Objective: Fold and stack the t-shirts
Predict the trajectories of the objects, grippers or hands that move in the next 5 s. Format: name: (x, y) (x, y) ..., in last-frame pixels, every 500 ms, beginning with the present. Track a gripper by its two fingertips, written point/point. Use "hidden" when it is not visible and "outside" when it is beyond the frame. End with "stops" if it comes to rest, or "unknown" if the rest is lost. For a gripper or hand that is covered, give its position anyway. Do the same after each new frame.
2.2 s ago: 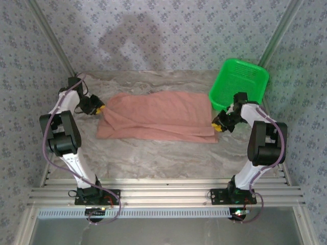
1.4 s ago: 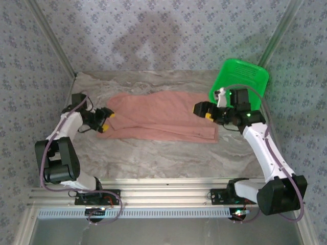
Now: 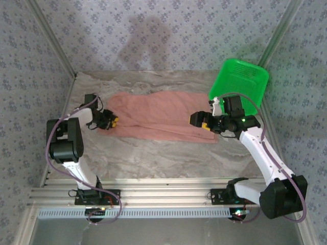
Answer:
robot's left gripper: (116, 123)/(117, 121) (117, 125)/(118, 124) (118, 128)/(119, 126) (119, 122)/(119, 122) (123, 110)/(123, 110) (130, 108)/(130, 108) (134, 105)/(135, 105) (132, 103)/(140, 94) (116, 119)/(119, 115) (117, 119)/(118, 117) (116, 124)/(118, 122)
robot's right gripper: (189, 121)/(202, 126) (190, 122)/(203, 126) (190, 122)/(203, 126) (190, 122)/(203, 127) (190, 123)/(203, 128) (190, 126)/(203, 131) (191, 128)/(204, 133) (188, 131)/(201, 136) (175, 131)/(187, 134) (165, 138)/(167, 138) (164, 132)/(166, 132)

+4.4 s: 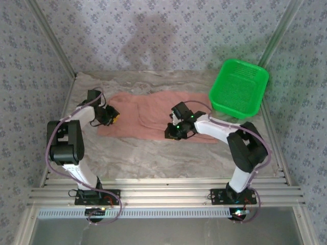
robot's left gripper: (117, 118)/(118, 116) (117, 123)/(118, 121) (116, 127)/(117, 125) (115, 128)/(117, 126) (115, 129)/(117, 127) (115, 130)/(117, 128) (115, 130)/(117, 128) (115, 130)/(117, 128) (115, 130)/(117, 128) (115, 131)/(117, 129) (118, 124)/(121, 120)
robot's right gripper: (166, 137)/(168, 137) (163, 132)/(165, 133) (167, 130)/(169, 130) (172, 120)/(174, 120) (166, 127)/(175, 124) (170, 136)/(178, 131) (173, 132)/(179, 128) (176, 126)/(178, 125) (178, 118)/(181, 117) (181, 115)/(186, 113) (188, 137)/(192, 137)

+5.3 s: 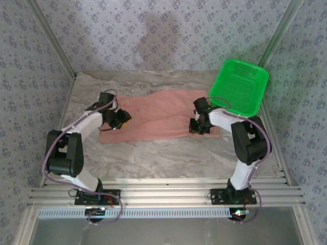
pink t-shirt: (160, 116) (161, 116) (160, 115) (158, 115) (157, 120) (155, 124) stops
robot's left gripper: (126, 123)/(130, 119) (125, 135)/(128, 132) (123, 135)/(126, 132) (119, 135)/(122, 133) (116, 137)/(120, 134) (114, 134)/(123, 126) (122, 115)/(133, 109) (120, 118)/(131, 112) (119, 120)/(130, 114) (119, 127)/(130, 121) (120, 137)/(131, 131)
robot's right gripper: (192, 131)/(195, 132) (192, 130)/(196, 131) (190, 128)/(193, 129) (196, 129)/(199, 130) (202, 141)/(206, 143) (201, 137)/(209, 139) (199, 144)/(206, 143) (199, 140)/(204, 140) (201, 136)/(201, 136) (204, 126)/(205, 126) (205, 120)/(205, 119)

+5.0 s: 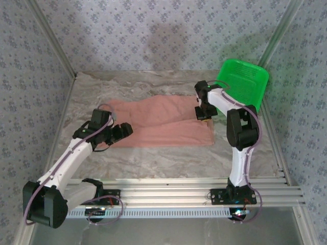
pink t-shirt: (155, 122) (155, 122) (155, 122) (156, 128) (158, 139) (158, 139) (158, 139) (158, 139) (158, 139) (159, 139) (161, 142)
robot's left gripper: (120, 137)/(131, 131) (119, 141)/(130, 135) (117, 136)/(122, 132) (114, 147)/(118, 142) (108, 159)/(114, 151) (102, 108)/(112, 100) (109, 112)/(118, 110) (114, 116)/(121, 116) (116, 116)/(117, 116) (115, 112)/(116, 112) (122, 137)/(123, 137)
robot's right gripper: (205, 120)/(205, 120) (203, 113)/(211, 112) (192, 127)/(197, 128) (195, 138)/(199, 138) (199, 152)/(205, 153) (185, 112)/(201, 113) (181, 122)/(197, 123) (182, 125)/(198, 125) (183, 126)/(199, 127) (185, 127)/(201, 128) (186, 129)/(202, 130)

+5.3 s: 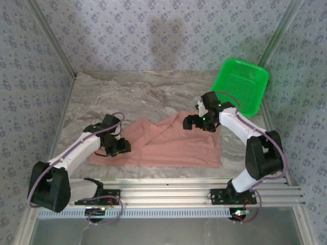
robot's left gripper: (123, 153)/(129, 151) (114, 132)/(124, 126) (122, 137)/(129, 131) (123, 136)/(130, 129) (125, 131)/(131, 125) (126, 130)/(131, 125) (129, 132)/(129, 132) (132, 141)/(132, 141) (127, 145)/(133, 141) (121, 137)/(127, 131) (119, 139)/(124, 134)

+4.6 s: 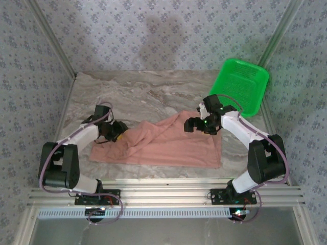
pink t-shirt: (164, 143) (164, 143) (164, 143) (164, 143) (162, 142) (158, 142) (157, 142) (157, 141) (155, 137) (153, 133) (152, 131)
robot's left gripper: (121, 136)/(126, 130) (119, 139)/(124, 133) (122, 138)/(125, 135) (123, 135)/(123, 135) (109, 116)/(109, 116) (93, 116)/(93, 116) (99, 113)/(99, 113) (99, 113)/(99, 113) (99, 114)/(99, 114) (99, 102)/(99, 102) (100, 86)/(100, 86)
robot's right gripper: (187, 130)/(202, 132) (186, 130)/(202, 132) (186, 130)/(202, 132) (188, 129)/(204, 132) (200, 115)/(216, 120) (192, 107)/(208, 110) (193, 113)/(206, 114) (196, 114)/(207, 115) (199, 114)/(203, 114) (201, 110)/(202, 110) (203, 99)/(203, 100)

